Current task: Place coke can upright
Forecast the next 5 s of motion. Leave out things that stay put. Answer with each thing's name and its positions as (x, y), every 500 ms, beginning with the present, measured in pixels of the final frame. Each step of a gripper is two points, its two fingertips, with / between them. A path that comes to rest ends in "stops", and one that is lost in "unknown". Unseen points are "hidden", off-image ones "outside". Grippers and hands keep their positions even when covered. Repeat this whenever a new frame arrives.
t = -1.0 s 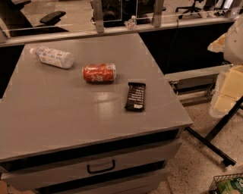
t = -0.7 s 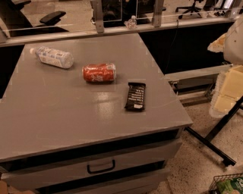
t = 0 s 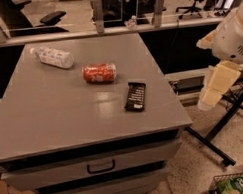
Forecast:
robot gripper: (204, 108)/(197, 45) (176, 98)/(174, 43) (148, 88)/(150, 41) (142, 85)/(145, 40) (132, 80)/(135, 38) (116, 77)/(119, 39) (104, 80)/(107, 45) (95, 85)/(98, 51) (89, 89)/(92, 55) (89, 86)/(91, 59) (90, 80)/(90, 65)

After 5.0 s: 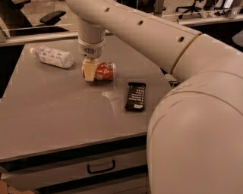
red coke can: (99, 72) (96, 62) (93, 54) (99, 51) (102, 51) (104, 54) (106, 56) (107, 58) (108, 59) stops
robot gripper: (90, 80)/(90, 65) (86, 68)/(89, 55) (84, 58)/(87, 45) (90, 52)/(93, 40) (94, 51)/(98, 40) (97, 53)/(101, 43) (99, 54)/(104, 44) (100, 56)/(105, 46) (99, 61)/(111, 45) (106, 66)/(125, 44) (117, 69)/(134, 45)

